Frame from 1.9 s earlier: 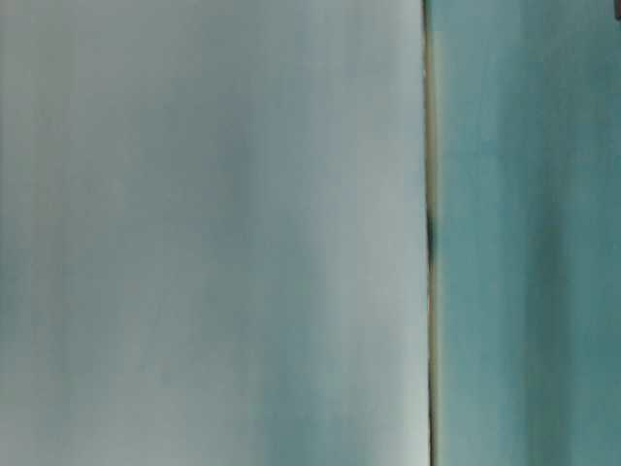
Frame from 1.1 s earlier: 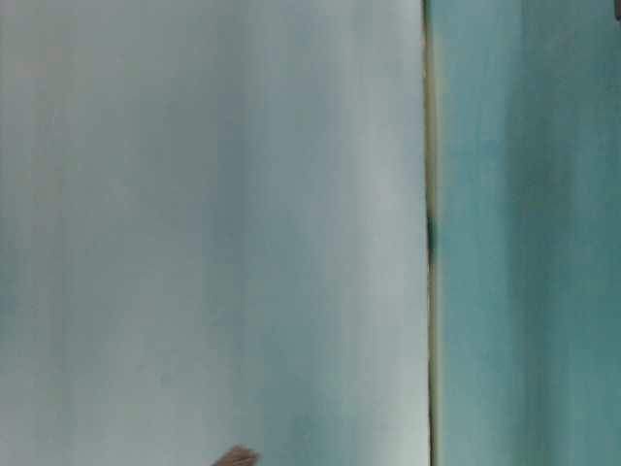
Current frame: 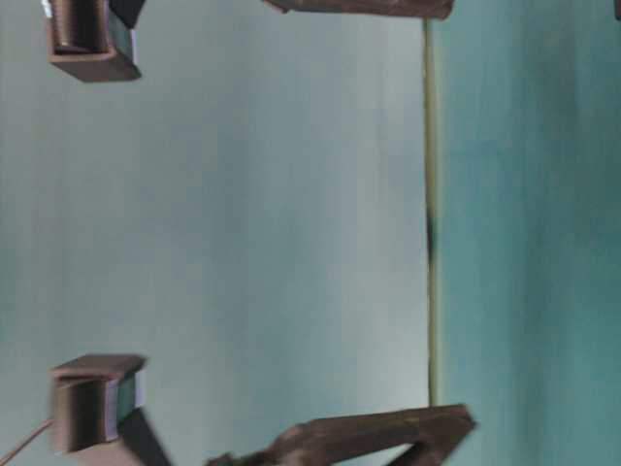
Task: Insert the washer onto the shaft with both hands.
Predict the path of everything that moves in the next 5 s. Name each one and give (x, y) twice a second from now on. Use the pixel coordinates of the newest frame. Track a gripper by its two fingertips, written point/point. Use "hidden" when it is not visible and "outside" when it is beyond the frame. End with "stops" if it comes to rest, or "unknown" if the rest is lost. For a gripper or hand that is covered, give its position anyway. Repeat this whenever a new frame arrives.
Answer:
left gripper: (475, 422)/(466, 410) (492, 417)/(484, 403) (511, 412)/(494, 396) (534, 408)/(485, 384) (570, 403)/(517, 376) (619, 405)/(583, 380) (619, 411)/(614, 383) (619, 413)/(619, 385) (619, 411)/(619, 385) (619, 406)/(619, 383) (619, 394)/(619, 381)
right gripper: (448, 12)/(453, 2) (475, 17)/(480, 5) (496, 21)/(502, 6) (498, 20)/(510, 0) (526, 19)/(541, 0) (574, 15)/(589, 0) (594, 17)/(609, 0) (610, 13)/(619, 0) stops

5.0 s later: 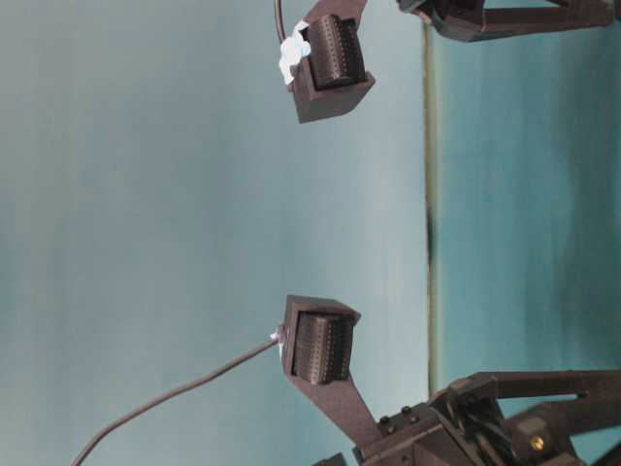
dark threaded metal shaft: (618, 8) hidden hidden (591, 68) (557, 74) (491, 97) (439, 130) (427, 157) (432, 166) (435, 167) (439, 167)
silver ring washer: hidden hidden hidden (588, 353) (544, 338) (467, 312) (390, 298) (351, 292) (353, 280) (366, 264) (379, 248)
left gripper: (619, 393)/(619, 381) (619, 383)/(619, 379) (619, 382)/(619, 379) (608, 364)/(599, 355) (560, 339)/(547, 328) (479, 309)/(468, 300) (396, 290)/(387, 284) (353, 281)/(345, 276) (354, 268)/(345, 263) (366, 251)/(358, 247) (378, 235)/(371, 230)
right gripper: (613, 15)/(619, 0) (619, 5)/(619, 0) (619, 5)/(619, 0) (611, 26)/(617, 15) (575, 40)/(584, 27) (513, 64)/(523, 53) (462, 103)/(473, 94) (452, 135)/(464, 127) (458, 145)/(470, 138) (462, 146)/(474, 139) (466, 147)/(477, 140)

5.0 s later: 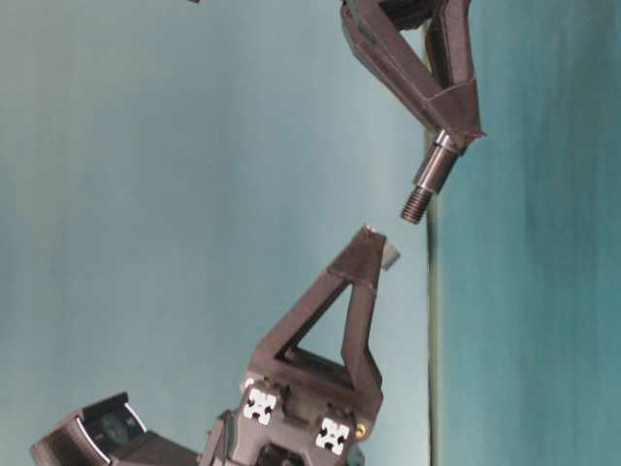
dark threaded metal shaft: (439, 167) (425, 173) (419, 178) (422, 175) (424, 174) (424, 175) (423, 176) (423, 176) (421, 180) (423, 180) (429, 179)
silver ring washer: (379, 249) (386, 241) (396, 233) (403, 211) (415, 180) (422, 172) (424, 172) (424, 172) (426, 170) (428, 173) (434, 172)
left gripper: (378, 235)/(371, 230) (385, 227)/(378, 222) (396, 218)/(388, 213) (402, 196)/(394, 192) (415, 159)/(408, 156) (423, 152)/(415, 149) (425, 152)/(417, 149) (426, 152)/(418, 149) (439, 149)/(424, 152) (440, 156)/(421, 157) (457, 195)/(431, 193)
right gripper: (466, 147)/(477, 140) (450, 153)/(462, 147) (442, 158)/(455, 153) (445, 158)/(456, 153) (444, 162)/(456, 156) (445, 162)/(458, 157) (446, 162)/(459, 156) (447, 162)/(460, 156) (445, 163)/(458, 157) (447, 162)/(459, 156) (453, 160)/(466, 154)

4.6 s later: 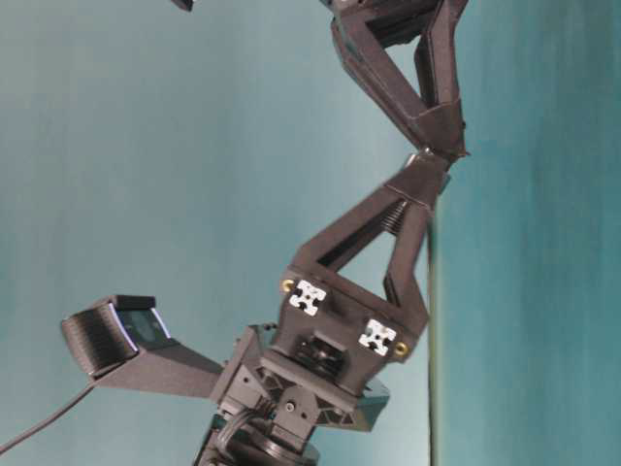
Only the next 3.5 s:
dark threaded metal shaft: (423, 180) (430, 179) (437, 179) (446, 177) (455, 173) (463, 171) stops
silver ring washer: (428, 174) (435, 171) (443, 169) (451, 166) (460, 163) (468, 160) stops
left gripper: (440, 158)/(420, 158) (462, 204)/(434, 202) (484, 249)/(447, 246) (492, 284)/(452, 277) (491, 310)/(452, 299) (491, 331)/(451, 317) stops
right gripper: (447, 161)/(460, 156) (455, 159)/(468, 153) (463, 157)/(475, 151) (472, 154)/(484, 147) (482, 150)/(494, 143) (489, 148)/(502, 140) stops

